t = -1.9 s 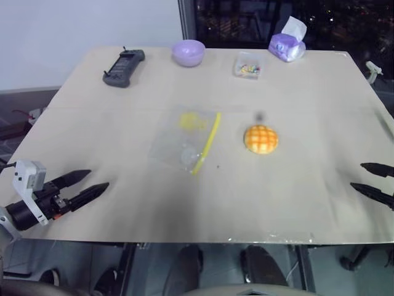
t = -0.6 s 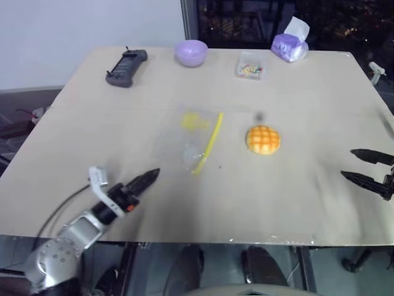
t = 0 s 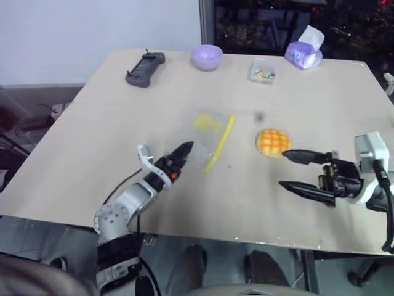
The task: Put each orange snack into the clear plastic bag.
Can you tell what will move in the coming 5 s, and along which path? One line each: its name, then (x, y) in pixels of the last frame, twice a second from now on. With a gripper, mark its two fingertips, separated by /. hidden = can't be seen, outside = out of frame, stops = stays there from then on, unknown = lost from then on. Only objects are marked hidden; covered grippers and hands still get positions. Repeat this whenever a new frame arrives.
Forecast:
clear plastic bag with yellow zipper: (199, 139) (204, 139) (221, 139) (220, 144) (214, 151) (208, 147) (199, 130) (197, 124) stops
orange checkered bun: (273, 143) (276, 144) (271, 144) (268, 142) (264, 141) (263, 140) (266, 138) stops
left gripper: (191, 143)/(193, 142) (205, 146)/(207, 146) (217, 149)/(218, 148) (216, 156)/(218, 155) (213, 165)/(215, 165) (192, 172)/(195, 174) (189, 159)/(193, 165) (191, 141)/(196, 149) (185, 137)/(191, 144) (185, 140)/(191, 147) (188, 141)/(193, 148)
right gripper: (281, 154)/(278, 182) (273, 159)/(268, 186) (260, 139)/(248, 158) (254, 119)/(246, 139) (244, 131)/(244, 140) (239, 136)/(240, 140) (226, 128)/(227, 132) (223, 125)/(223, 129) stops

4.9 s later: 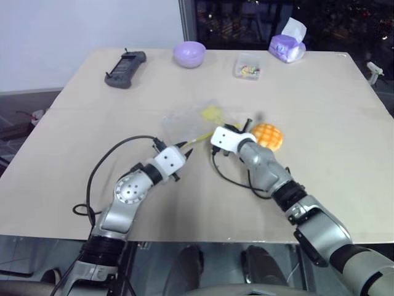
clear plastic bag with yellow zipper: (198, 124) (200, 123) (201, 122) (202, 121) (203, 122) (201, 127) (202, 131) (205, 128) (204, 121) (206, 117) (209, 119)
left gripper: (188, 141)/(193, 148) (188, 142)/(192, 147) (188, 143)/(191, 146) (189, 144)/(190, 146) (191, 145)/(192, 147) (200, 150)/(201, 152) (200, 149)/(202, 151) (197, 143)/(198, 145) (195, 137)/(196, 140) stops
right gripper: (223, 125)/(224, 128) (221, 134)/(221, 137) (219, 143)/(218, 145) (213, 148)/(212, 150) (207, 141)/(208, 144) (209, 135)/(209, 142) (209, 128)/(203, 145) (213, 121)/(206, 144) (227, 120)/(218, 145) (258, 124)/(244, 141) (270, 128)/(257, 137)

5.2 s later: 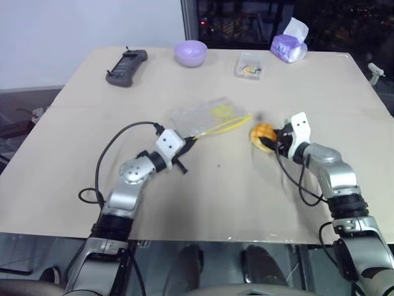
clear plastic bag with yellow zipper: (209, 119) (211, 120) (213, 120) (211, 119) (215, 119) (217, 119) (216, 119) (220, 130) (229, 133) (235, 137) (236, 138)
orange checkered bun: (265, 138) (263, 137) (244, 141) (242, 137) (244, 136) (242, 135) (231, 130) (236, 128) (232, 132) (233, 130) (235, 135)
left gripper: (196, 137)/(198, 139) (198, 137)/(199, 139) (199, 138)/(200, 140) (206, 143)/(207, 146) (206, 141)/(208, 143) (209, 140)/(210, 142) (216, 142)/(217, 145) (225, 144)/(226, 147) (229, 142)/(230, 145) (235, 155)/(235, 157) (238, 152)/(238, 154)
right gripper: (269, 130)/(259, 138) (265, 133)/(262, 136) (247, 136)/(243, 139) (244, 133)/(241, 136) (246, 132)/(243, 135) (244, 131)/(241, 134) (234, 126)/(230, 131) (238, 123)/(235, 127) (235, 129)/(233, 134) (238, 126)/(235, 131) (241, 126)/(236, 139)

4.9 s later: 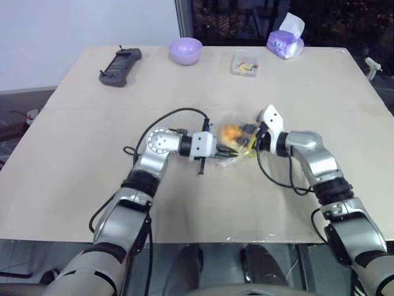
clear plastic bag with yellow zipper: (235, 138) (244, 137) (248, 137) (249, 137) (250, 137) (252, 129) (255, 113) (255, 126) (258, 130) stops
orange checkered bun: (233, 134) (245, 137) (249, 139) (250, 139) (251, 139) (254, 131) (259, 117) (258, 128) (261, 131) stops
left gripper: (238, 153)/(238, 155) (235, 143)/(235, 146) (235, 143)/(236, 145) (236, 143)/(237, 145) (236, 142)/(236, 145) (229, 128)/(230, 130) (225, 97)/(226, 100) (228, 117)/(230, 120) (231, 124)/(232, 127) stops
right gripper: (240, 126)/(235, 139) (249, 125)/(244, 134) (263, 142)/(258, 152) (281, 140)/(276, 151) (282, 133)/(278, 144) (284, 127)/(283, 130) (292, 100)/(291, 104) (290, 127)/(286, 142) (242, 111)/(238, 131) (237, 114)/(236, 123) (234, 125)/(234, 132)

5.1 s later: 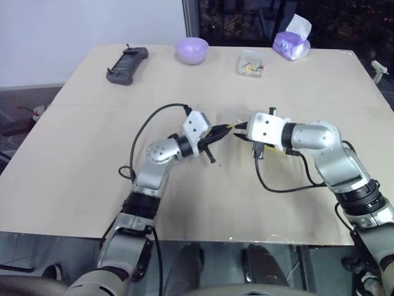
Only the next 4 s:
clear plastic bag with yellow zipper: (257, 131) (257, 130) (257, 130) (257, 131) (255, 129) (246, 121) (244, 111) (242, 74) (244, 152)
orange checkered bun: (260, 132) (260, 131) (260, 131) (260, 131) (259, 130) (254, 122) (251, 114) (244, 84) (245, 146)
left gripper: (231, 125)/(233, 128) (231, 125)/(232, 128) (231, 125)/(232, 128) (231, 125)/(232, 128) (229, 123)/(230, 125) (214, 109)/(215, 112) (210, 98)/(211, 101) (203, 38)/(206, 40) (209, 157)/(214, 168)
right gripper: (234, 126)/(233, 134) (235, 120)/(235, 127) (236, 121)/(235, 127) (236, 121)/(235, 126) (241, 122)/(240, 126) (259, 124)/(258, 128) (278, 111)/(277, 115) (287, 62)/(285, 67) (277, 156)/(274, 173)

